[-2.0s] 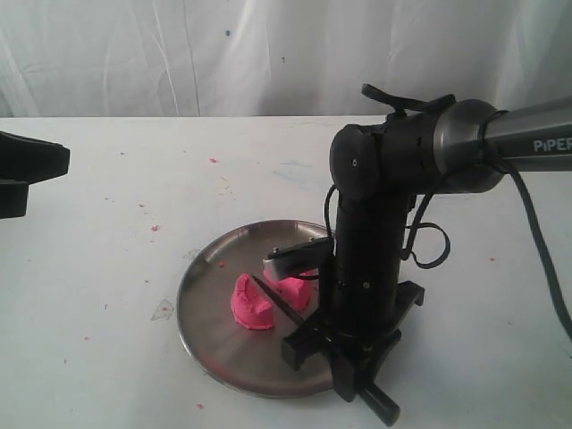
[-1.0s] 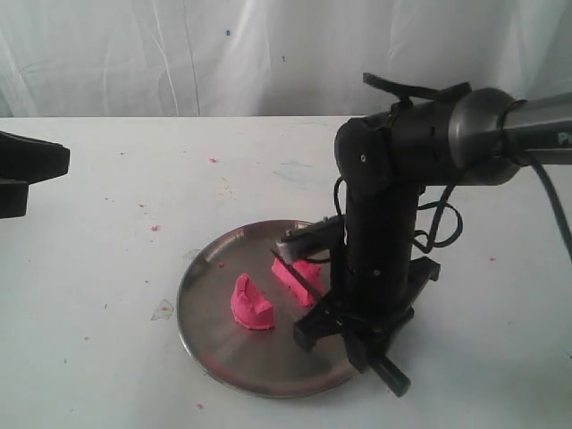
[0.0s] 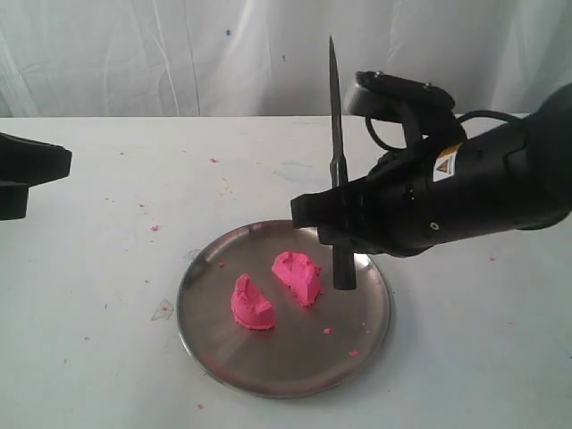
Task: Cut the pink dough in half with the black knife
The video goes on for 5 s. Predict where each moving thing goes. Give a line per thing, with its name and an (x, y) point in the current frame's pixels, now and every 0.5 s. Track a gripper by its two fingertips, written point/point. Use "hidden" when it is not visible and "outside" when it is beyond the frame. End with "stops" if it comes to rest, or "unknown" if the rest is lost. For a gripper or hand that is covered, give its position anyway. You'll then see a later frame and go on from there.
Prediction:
black knife: (339, 170) (376, 170) (391, 150) (396, 177) (400, 204) (405, 231) (393, 266) (361, 284) (347, 293) (344, 296) (338, 299)
right gripper: (320, 234)/(294, 212) (339, 236)/(330, 213) (345, 216)/(341, 192) (350, 241)/(348, 218) (356, 266)/(355, 245) (361, 291)/(362, 271) (354, 308)/(375, 268) (332, 320)/(347, 277) (321, 329)/(323, 285) (319, 331)/(318, 287) (318, 326)/(318, 282)

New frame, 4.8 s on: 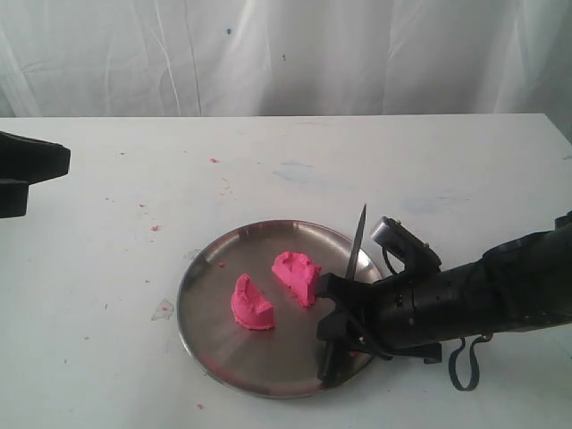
black knife: (344, 297) (330, 302) (324, 304) stops
right gripper: (319, 331)/(318, 286) (317, 318)/(319, 275) (332, 318)/(335, 281) (360, 326)/(363, 298) (387, 334)/(390, 315) (446, 363)/(441, 306) (505, 392)/(492, 297) (529, 422)/(514, 340) (548, 427)/(534, 358) (566, 427)/(554, 354) outside

